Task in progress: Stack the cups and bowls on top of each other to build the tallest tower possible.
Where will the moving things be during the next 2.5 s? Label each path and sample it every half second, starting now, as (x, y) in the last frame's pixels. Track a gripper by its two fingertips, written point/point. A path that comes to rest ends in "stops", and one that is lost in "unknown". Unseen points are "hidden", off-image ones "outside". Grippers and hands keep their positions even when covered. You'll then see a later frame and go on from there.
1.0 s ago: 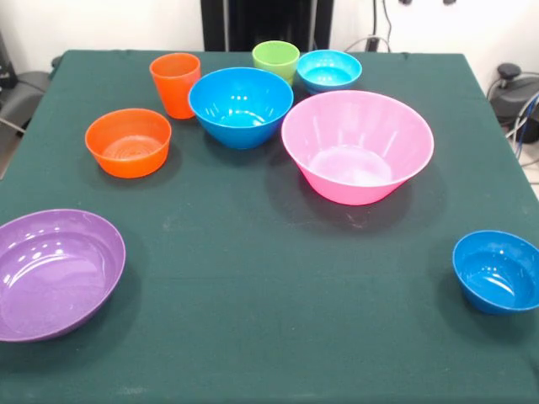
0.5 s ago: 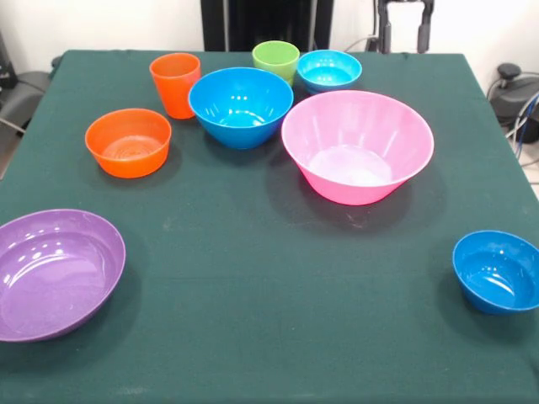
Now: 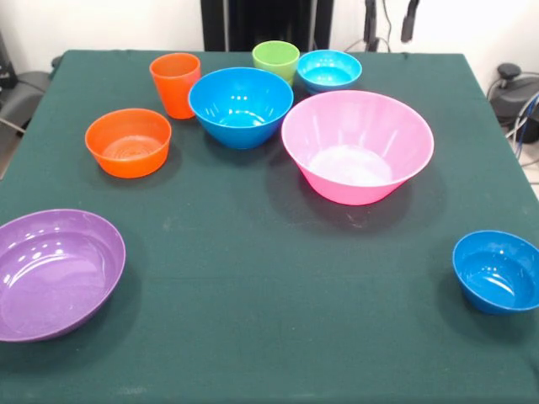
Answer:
gripper: (408, 55)/(381, 56) (404, 11)/(376, 11) (397, 34)/(366, 35) (386, 105)/(357, 112) (433, 105)/(405, 116) (466, 86)/(440, 99)

